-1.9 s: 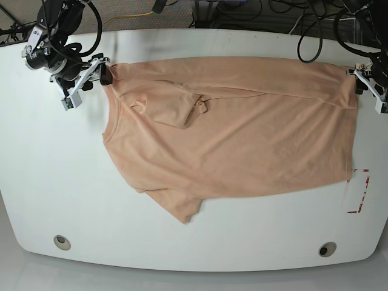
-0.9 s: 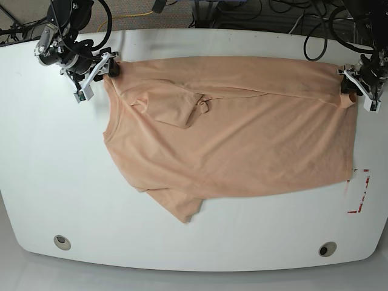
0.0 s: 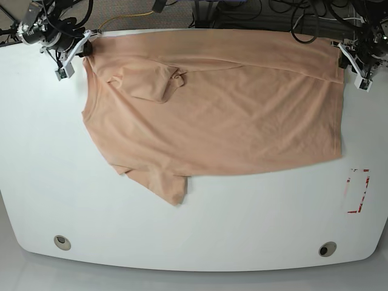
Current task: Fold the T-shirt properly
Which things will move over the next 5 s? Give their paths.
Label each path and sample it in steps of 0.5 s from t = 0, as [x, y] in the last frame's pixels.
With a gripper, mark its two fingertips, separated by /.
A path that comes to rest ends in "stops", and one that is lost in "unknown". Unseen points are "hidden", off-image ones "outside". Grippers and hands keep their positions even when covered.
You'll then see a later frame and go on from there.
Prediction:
peach T-shirt: [211, 104] [211, 104] [211, 104] [211, 104] [211, 104] [211, 104] [212, 104] [211, 104] [209, 103] [207, 102] [207, 95]
robot's left gripper: [353, 75]/[344, 72] [360, 95]/[343, 89] [362, 128]/[345, 123] [368, 151]/[352, 152] [361, 151]/[345, 151] [355, 152]/[339, 151] [356, 160]/[335, 162] [340, 161]/[325, 163] [337, 172]/[337, 172] [332, 169]/[332, 169] [346, 144]/[345, 143]
robot's right gripper: [89, 56]/[87, 56] [99, 64]/[74, 71] [95, 109]/[71, 113] [106, 158]/[86, 161] [121, 184]/[101, 184] [135, 176]/[120, 176] [136, 172]/[136, 172] [135, 170]/[134, 170] [126, 176]/[125, 176] [102, 169]/[101, 169] [93, 131]/[93, 131]

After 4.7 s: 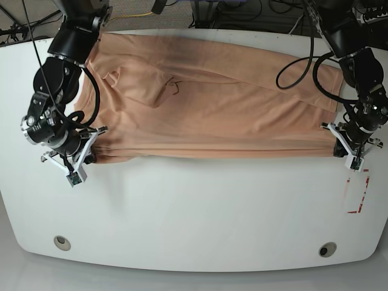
peach T-shirt: [206, 102] [207, 90] [208, 78] [212, 65] [213, 61] [213, 59] [215, 60] [216, 67] [207, 87] [207, 97] [207, 97]
robot's left gripper: [340, 161]/[340, 161] [344, 128]/[344, 128] [342, 98]/[341, 98] [346, 83]/[346, 82] [354, 86]/[354, 86] [361, 87]/[345, 80] [355, 93]/[340, 87] [346, 92]/[331, 87] [335, 109]/[320, 103] [334, 106]/[320, 101] [333, 106]/[318, 100]
robot's right gripper: [92, 161]/[91, 161] [94, 109]/[93, 109] [102, 83]/[102, 84] [101, 66]/[100, 66] [98, 63]/[97, 63] [108, 55]/[86, 62] [124, 56]/[117, 59] [120, 61]/[113, 62] [105, 99]/[98, 101] [98, 119]/[89, 123] [109, 139]/[91, 144]

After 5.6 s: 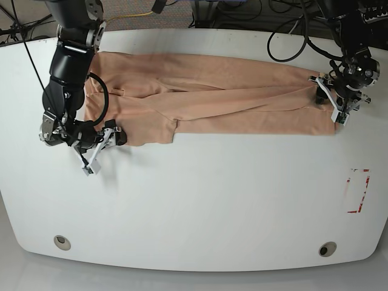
peach T-shirt: [207, 97] [207, 97] [207, 96] [207, 95] [207, 95] [209, 93] [209, 93] [209, 93] [209, 94] [198, 97] [192, 97]
robot's left gripper: [333, 105]/[318, 100] [334, 104]/[320, 99] [334, 104]/[319, 99] [334, 104]/[320, 99] [335, 105]/[321, 99] [350, 118]/[334, 115] [363, 99]/[343, 103] [345, 102]/[328, 103] [341, 109]/[339, 109] [293, 121]/[290, 120] [240, 122]/[237, 120]
robot's right gripper: [124, 143]/[107, 146] [128, 143]/[128, 143] [109, 131]/[108, 131] [107, 97]/[107, 98] [90, 88]/[74, 92] [131, 97]/[110, 104] [131, 98]/[117, 101] [132, 96]/[118, 99] [132, 96]/[118, 99] [129, 93]/[114, 95] [128, 93]/[113, 96]

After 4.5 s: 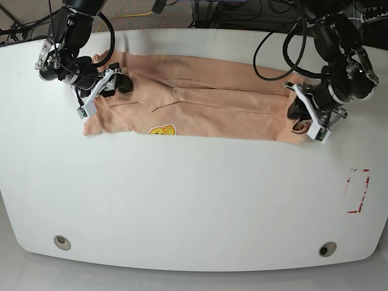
peach T-shirt: [198, 97] [192, 97] [186, 97] [182, 96] [182, 96] [183, 96] [186, 95] [181, 98] [191, 103] [199, 104] [204, 106]
robot's left gripper: [293, 121]/[290, 120] [240, 122]/[237, 120] [217, 119]/[208, 110] [236, 147]/[223, 135] [277, 119]/[274, 117] [274, 110]/[272, 108] [274, 106]/[272, 105] [265, 105]/[262, 104] [242, 103]/[240, 102] stops
robot's right gripper: [129, 93]/[114, 95] [128, 93]/[113, 96] [128, 93]/[113, 95] [127, 105]/[113, 107] [83, 100]/[66, 95] [105, 103]/[91, 99] [130, 101]/[124, 100] [113, 113]/[111, 113] [172, 123]/[170, 124] [206, 124]/[204, 125] [235, 111]/[217, 128]

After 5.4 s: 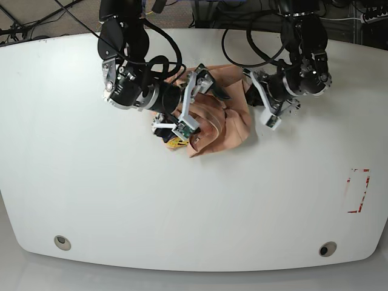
peach T-shirt: [206, 109] [204, 108] [202, 107] [202, 106] [202, 105] [204, 105] [208, 105] [210, 106] [210, 106] [210, 106] [214, 108]
robot's left gripper: [247, 108]/[245, 106] [272, 118]/[269, 117] [295, 118]/[292, 117] [312, 120]/[309, 119] [311, 115]/[308, 114] [310, 113]/[307, 112] [310, 110]/[307, 109] [296, 110]/[293, 108] [235, 104]/[233, 101] [230, 95]/[228, 93] [265, 109]/[263, 106]
robot's right gripper: [228, 103]/[202, 131] [202, 93]/[175, 117] [232, 69]/[222, 84] [216, 114]/[205, 125] [205, 126]/[181, 146] [206, 140]/[198, 146] [247, 134]/[247, 135] [263, 139]/[244, 155] [196, 144]/[176, 158] [184, 136]/[177, 140] [180, 129]/[173, 133]

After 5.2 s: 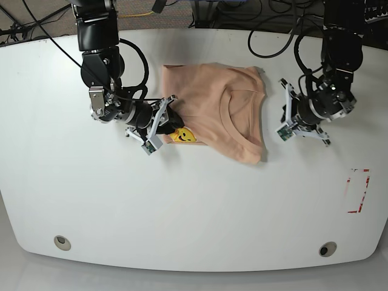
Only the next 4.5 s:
peach T-shirt: [216, 109] [217, 109] [217, 109] [208, 117] [192, 129] [189, 130] [203, 122] [221, 113] [243, 113] [252, 113]
robot's left gripper: [288, 134]/[286, 131] [250, 116]/[248, 114] [227, 89]/[225, 86] [241, 90]/[239, 87] [252, 94]/[250, 91] [206, 105]/[204, 102] [201, 108]/[199, 105] [273, 128]/[271, 125] [293, 153]/[290, 151] [269, 139]/[259, 134]
robot's right gripper: [182, 128]/[175, 132] [184, 140]/[177, 147] [187, 139]/[180, 145] [190, 135]/[184, 141] [161, 149]/[154, 155] [139, 161]/[131, 165] [154, 145]/[147, 149] [186, 108]/[178, 114] [217, 111]/[210, 116] [171, 132]/[163, 137]

